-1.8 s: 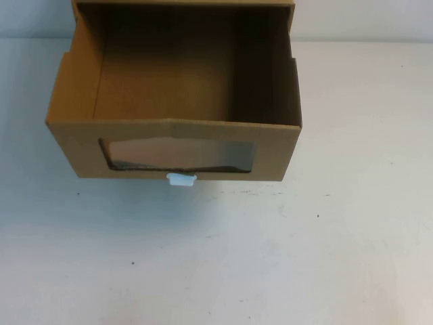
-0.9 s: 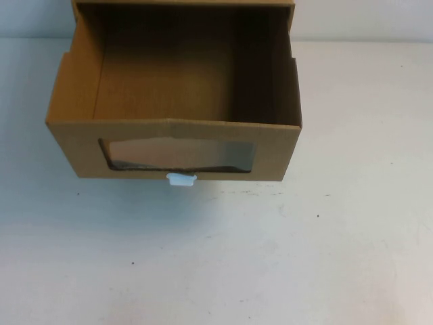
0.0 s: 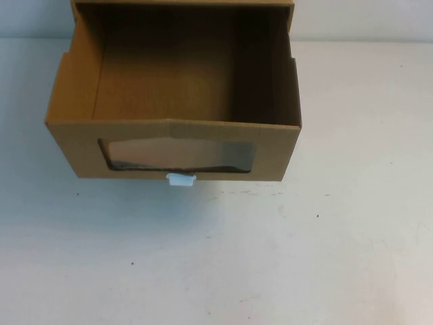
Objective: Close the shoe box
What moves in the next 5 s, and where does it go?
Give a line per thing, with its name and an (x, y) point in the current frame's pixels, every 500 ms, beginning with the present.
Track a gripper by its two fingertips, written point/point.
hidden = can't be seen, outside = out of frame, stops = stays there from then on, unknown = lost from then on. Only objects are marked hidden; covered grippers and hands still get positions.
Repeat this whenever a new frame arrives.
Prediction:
brown cardboard shoe box drawer: (176, 95) (176, 95) (176, 95) (176, 95) (176, 95) (176, 95) (176, 95) (176, 95) (178, 85) (181, 70) (185, 58)
right gripper: outside outside outside outside outside outside (355, 188)/(356, 204) (202, 193)/(206, 211) (173, 135)/(175, 152) (170, 85)/(171, 101) (174, 43)/(174, 58)

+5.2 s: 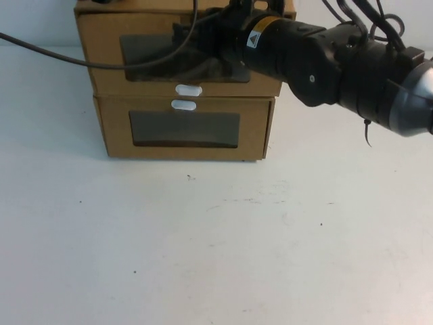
brown cardboard shoe box drawer: (185, 53) (185, 50) (184, 45) stops
left gripper: (98, 1)/(107, 2) (98, 1)/(107, 1) outside outside outside outside outside outside outside outside (9, 303)/(17, 308)
right gripper: (174, 26)/(174, 41) (177, 39)/(178, 52) (311, 94)/(313, 114) outside outside outside outside (415, 292)/(409, 299) outside outside outside

